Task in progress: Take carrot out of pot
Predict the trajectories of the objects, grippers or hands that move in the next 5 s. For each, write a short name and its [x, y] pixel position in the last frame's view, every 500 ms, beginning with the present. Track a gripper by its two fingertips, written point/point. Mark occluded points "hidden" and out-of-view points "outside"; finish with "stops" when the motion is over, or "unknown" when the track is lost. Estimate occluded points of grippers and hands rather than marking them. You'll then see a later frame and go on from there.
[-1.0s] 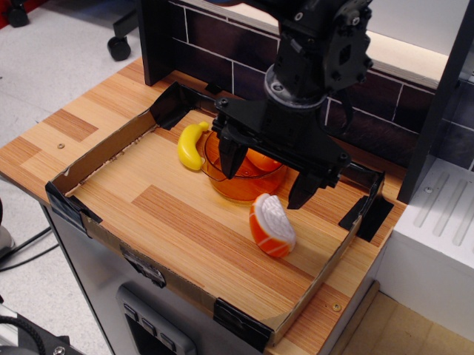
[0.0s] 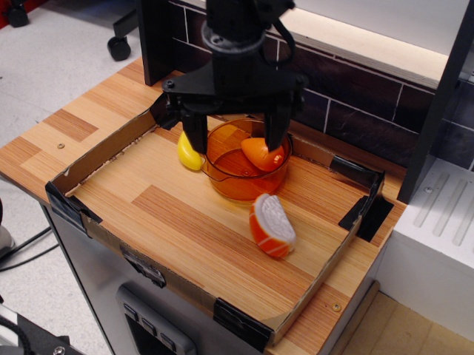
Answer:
orange toy carrot: [263, 153] [263, 153] [263, 153] [263, 153] [261, 154] [257, 156] [256, 156] [251, 158] [247, 109] [186, 121] [142, 158]
black robot gripper: [200, 153]/[273, 150] [206, 147]/[269, 135] [213, 141]/[264, 120] [221, 151]/[267, 127] [229, 166]/[274, 143] [233, 173]/[278, 152] [234, 176]/[278, 158] [233, 176]/[270, 160] [230, 130]/[268, 110] [165, 145]/[212, 127] [122, 178]/[169, 166]

